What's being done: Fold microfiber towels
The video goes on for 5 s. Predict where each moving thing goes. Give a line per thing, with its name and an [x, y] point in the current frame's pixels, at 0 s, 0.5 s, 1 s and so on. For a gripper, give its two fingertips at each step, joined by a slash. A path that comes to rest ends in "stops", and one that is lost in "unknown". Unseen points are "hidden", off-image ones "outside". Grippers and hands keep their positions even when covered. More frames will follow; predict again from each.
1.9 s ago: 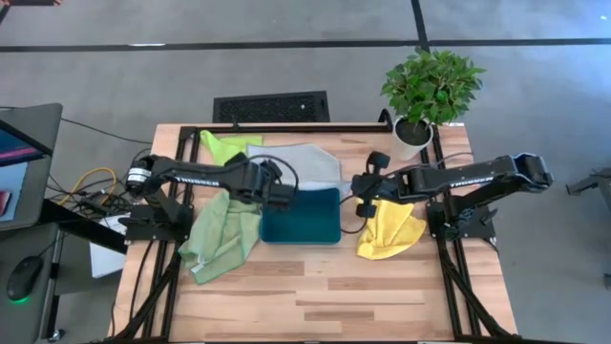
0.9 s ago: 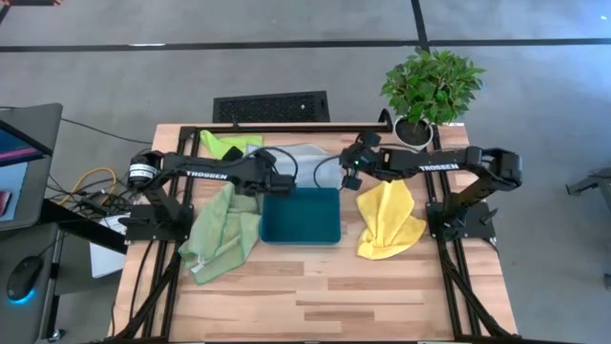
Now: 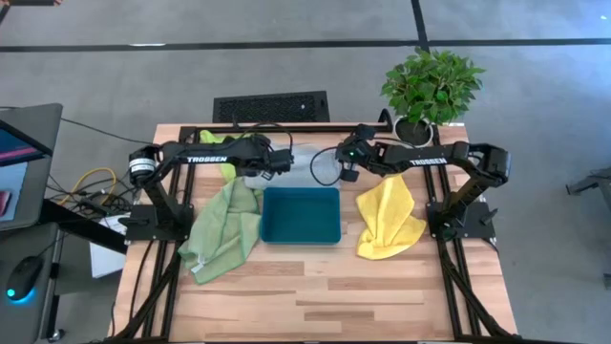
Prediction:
robot's left gripper: [246, 153]/[248, 155] [245, 145]/[252, 151] [250, 176]/[254, 182] [247, 185]/[251, 192] [248, 183]/[253, 190] stops
robot's right gripper: [345, 149]/[346, 146] [344, 152]/[347, 142] [339, 163]/[341, 152] [345, 170]/[345, 160] [343, 184]/[340, 174] [338, 189]/[335, 179] [338, 188]/[335, 179] [342, 176]/[341, 169] [341, 165]/[341, 164] [339, 171]/[339, 171] [338, 181]/[338, 177]

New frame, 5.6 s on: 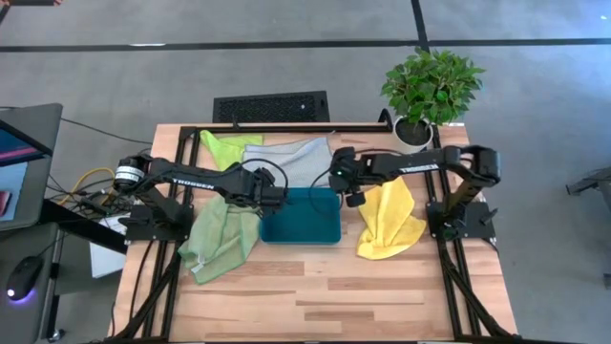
light grey towel: [289, 166] [289, 166] [289, 166] [289, 166] [287, 166] [284, 166] [281, 166] [275, 167] stops
robot's right gripper: [342, 184]/[339, 173] [340, 181]/[337, 170] [340, 181]/[338, 172] [340, 182]/[338, 173] [340, 174]/[340, 173] [329, 160]/[328, 159] [309, 155]/[309, 154] [291, 156]/[291, 156] [273, 164]/[273, 163] [259, 168]/[259, 168] [260, 171]/[258, 166]

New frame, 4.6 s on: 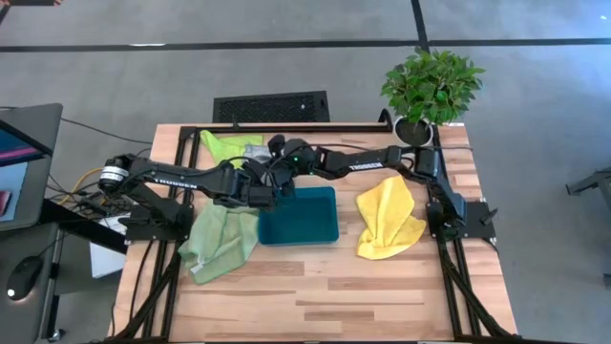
robot's left gripper: [248, 177]/[255, 182] [248, 177]/[255, 182] [248, 177]/[255, 182] [245, 175]/[252, 180] [243, 173]/[250, 178] [254, 163]/[261, 167] [265, 168]/[270, 173] [260, 162]/[265, 167] [248, 149]/[253, 154] [256, 153]/[261, 158] [256, 156]/[261, 161]
robot's right gripper: [259, 168]/[259, 167] [259, 173]/[257, 166] [261, 175]/[258, 160] [287, 172]/[284, 156] [302, 165]/[296, 151] [310, 166]/[305, 152] [326, 165]/[321, 149] [327, 163]/[323, 148] [327, 162]/[323, 147] [330, 155]/[327, 140] [328, 155]/[322, 140]

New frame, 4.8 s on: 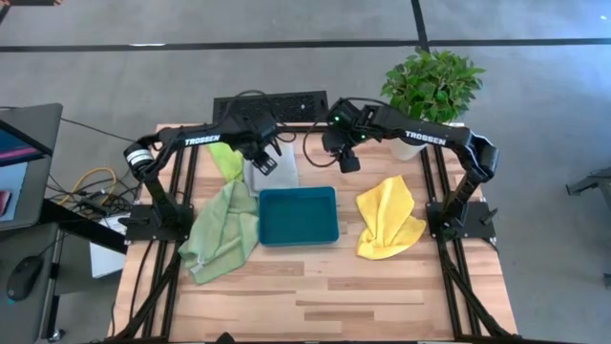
robot's left gripper: [256, 156]/[261, 161] [258, 159]/[262, 164] [249, 178]/[252, 185] [250, 183]/[252, 190] [254, 186]/[254, 193] [258, 185]/[256, 196] [257, 186]/[255, 196] [260, 188]/[258, 199] [257, 188]/[256, 192] [261, 184]/[261, 187] [261, 186]/[261, 189]

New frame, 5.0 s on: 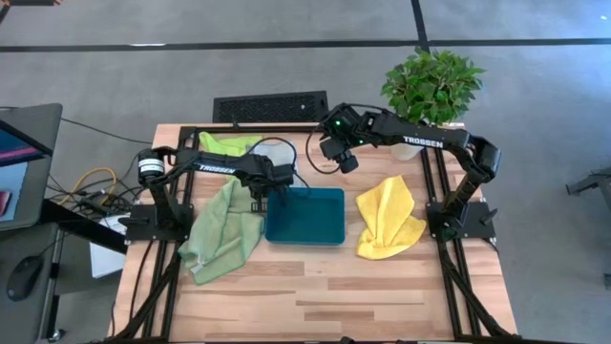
light grey towel: [273, 165] [273, 165] [274, 165] [274, 165] [275, 165] [279, 165] [284, 165] [287, 164] stops
robot's left gripper: [261, 186]/[261, 189] [260, 189]/[260, 190] [257, 183]/[258, 192] [257, 184]/[258, 193] [256, 183]/[257, 192] [257, 183]/[257, 184] [270, 167]/[270, 167] [275, 157]/[275, 157] [269, 156]/[269, 156] stops
robot's right gripper: [327, 154]/[321, 140] [327, 154]/[320, 140] [327, 154]/[320, 140] [327, 155]/[321, 141] [328, 156]/[322, 141] [328, 155]/[322, 141] [332, 156]/[327, 141] [310, 166]/[306, 150] [301, 173]/[298, 158] [302, 177]/[299, 163] [297, 177]/[295, 162]

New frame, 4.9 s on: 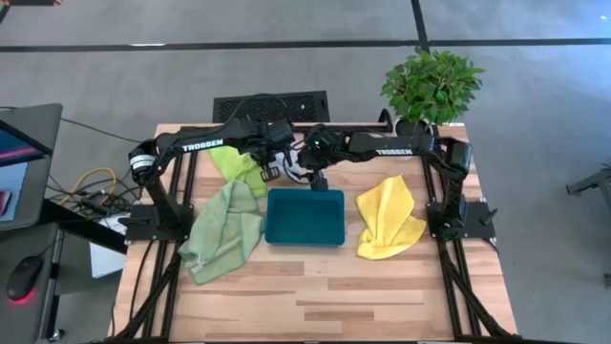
light grey towel: [287, 161] [287, 160] [287, 160] [288, 163] [291, 173] [294, 183] [296, 196] [299, 204] [303, 208] [306, 214] [308, 221]
teal tray: [305, 217] [305, 217] [305, 217] [305, 217] [305, 217] [305, 217] [305, 221] [306, 225] [307, 229] [309, 235] [313, 242]
robot's left gripper: [268, 156]/[268, 157] [268, 153]/[268, 153] [268, 153]/[268, 153] [269, 156]/[269, 156] [271, 163]/[271, 164] [278, 185]/[278, 185] [278, 212]/[278, 213] [283, 225]/[283, 226] [286, 231]/[286, 232] [288, 245]/[288, 245] [289, 255]/[289, 255]
robot's right gripper: [298, 177]/[296, 162] [295, 181]/[293, 166] [296, 179]/[296, 164] [297, 171]/[297, 170] [308, 165]/[308, 164] [316, 184]/[316, 183] [317, 210]/[317, 209] [325, 218]/[324, 217] [328, 220]/[327, 219] [332, 231]/[331, 229] [334, 237]/[333, 236]

